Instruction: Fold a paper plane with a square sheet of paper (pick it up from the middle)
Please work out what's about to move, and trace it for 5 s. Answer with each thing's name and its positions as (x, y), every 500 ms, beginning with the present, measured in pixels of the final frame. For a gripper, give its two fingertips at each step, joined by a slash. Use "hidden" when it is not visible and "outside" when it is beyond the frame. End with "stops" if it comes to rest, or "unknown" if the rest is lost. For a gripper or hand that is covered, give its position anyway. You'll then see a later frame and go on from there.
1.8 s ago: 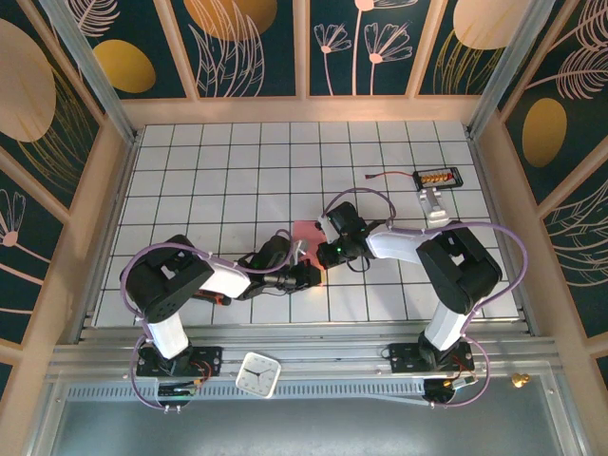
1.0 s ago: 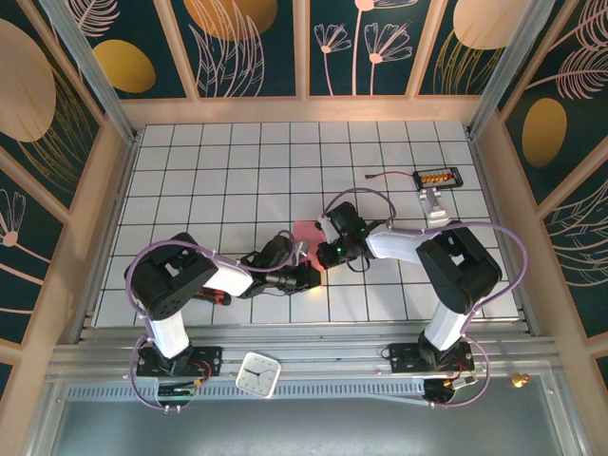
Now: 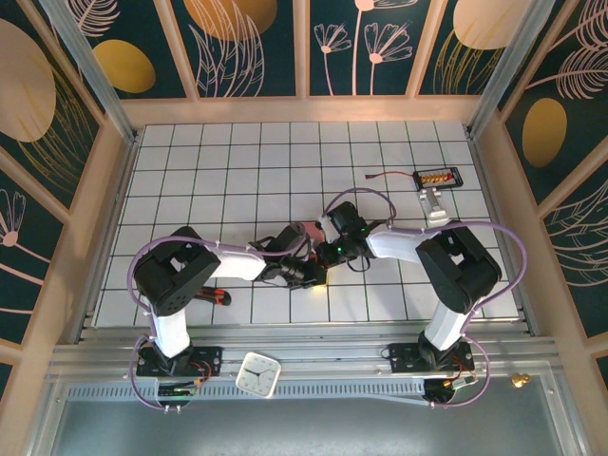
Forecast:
robot's left gripper: (325, 283)/(326, 283) (325, 284)/(325, 284) (324, 284)/(324, 284) (324, 296)/(325, 296) (310, 273)/(310, 272) (309, 254)/(309, 253) (310, 249)/(310, 249) (304, 254)/(304, 254) stops

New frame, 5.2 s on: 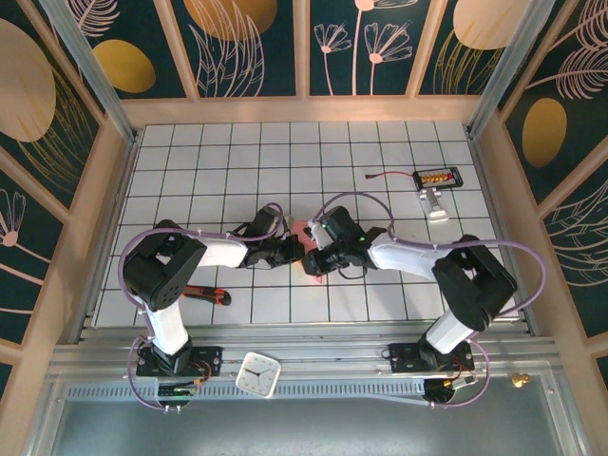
robot's right gripper: (305, 268)/(307, 267) (310, 276)/(311, 276) (312, 279)/(313, 279) (315, 286)/(316, 286) (312, 268)/(313, 268) (311, 276)/(311, 276) (320, 290)/(320, 289) (309, 270)/(309, 270) (315, 281)/(315, 281) stops

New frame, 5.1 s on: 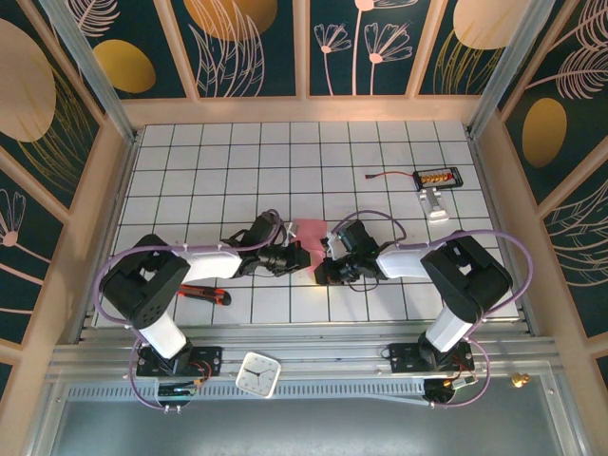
robot's left gripper: (311, 263)/(311, 263) (312, 268)/(312, 268) (311, 269)/(311, 269) (306, 264)/(306, 264) (298, 252)/(299, 252) (281, 238)/(282, 238) (308, 254)/(309, 254) (309, 267)/(310, 267) (310, 266)/(310, 266) (310, 266)/(310, 265) (304, 259)/(304, 259)

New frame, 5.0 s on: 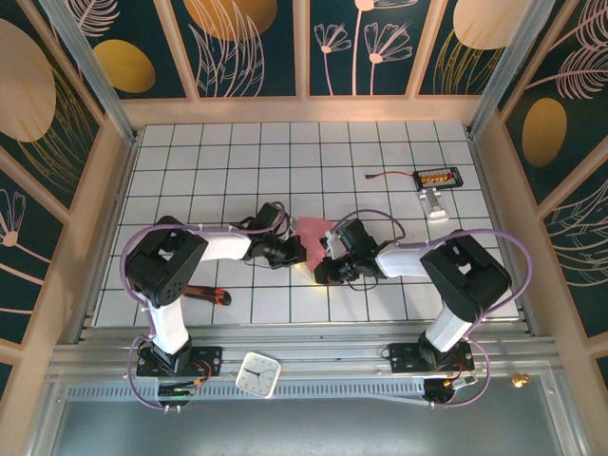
robot's left gripper: (304, 259)/(304, 259) (297, 252)/(297, 252) (286, 240)/(287, 240) (273, 232)/(279, 230) (287, 239)/(291, 236) (288, 243)/(295, 241) (297, 256)/(306, 252) stops
robot's right gripper: (315, 281)/(316, 281) (315, 279)/(316, 279) (315, 279)/(316, 279) (321, 284)/(322, 283) (317, 261)/(317, 261) (334, 264)/(334, 264) (329, 263)/(329, 263) (330, 263)/(330, 263) (331, 255)/(331, 255) stops

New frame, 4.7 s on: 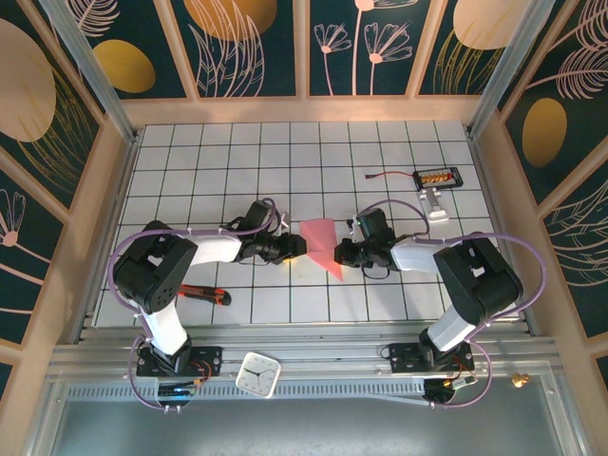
robot's left gripper: (297, 256)/(307, 252) (299, 253)/(309, 249) (302, 253)/(312, 249) (300, 251)/(310, 246) (302, 249)/(312, 244) (299, 248)/(309, 243) (297, 249)/(308, 243) (300, 250)/(311, 245) (304, 249)/(313, 243) stops
robot's right gripper: (335, 257)/(335, 257) (335, 258)/(336, 258) (336, 261)/(336, 262) (336, 260)/(336, 260) (338, 260)/(339, 261) (339, 259)/(340, 259) (337, 239)/(338, 239) (335, 239)/(335, 240) (335, 239)/(335, 240) (335, 240)/(335, 240) (336, 229)/(341, 230)

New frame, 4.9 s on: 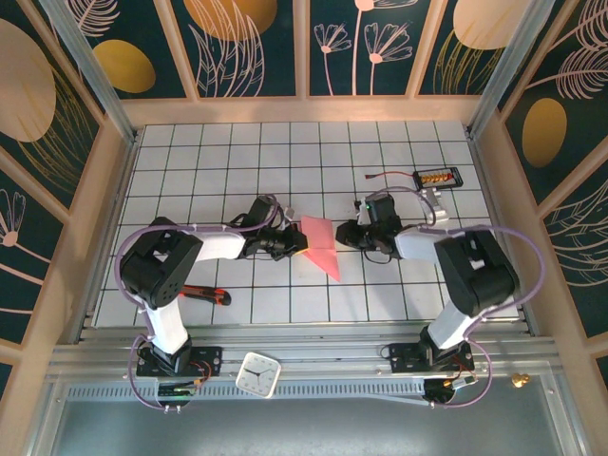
pink paper sheet: (320, 246) (318, 247) (316, 248) (316, 249) (316, 252) (316, 253) (316, 253) (319, 252) (308, 254) (299, 257) (299, 258)
robot's left gripper: (308, 247)/(308, 247) (307, 252)/(307, 252) (307, 255)/(307, 255) (307, 256)/(308, 256) (309, 255)/(309, 255) (309, 255)/(310, 254) (309, 255)/(310, 255) (302, 257)/(308, 251) (286, 243)/(293, 237) (287, 253)/(290, 251) (287, 255)/(290, 251)
robot's right gripper: (336, 235)/(340, 236) (313, 251)/(323, 249) (312, 267)/(323, 264) (314, 266)/(326, 262) (313, 267)/(328, 260) (317, 265)/(326, 261) (319, 264)/(324, 262) (326, 262)/(326, 262) (320, 257)/(320, 256) (314, 261)/(314, 261) (314, 266)/(315, 266)

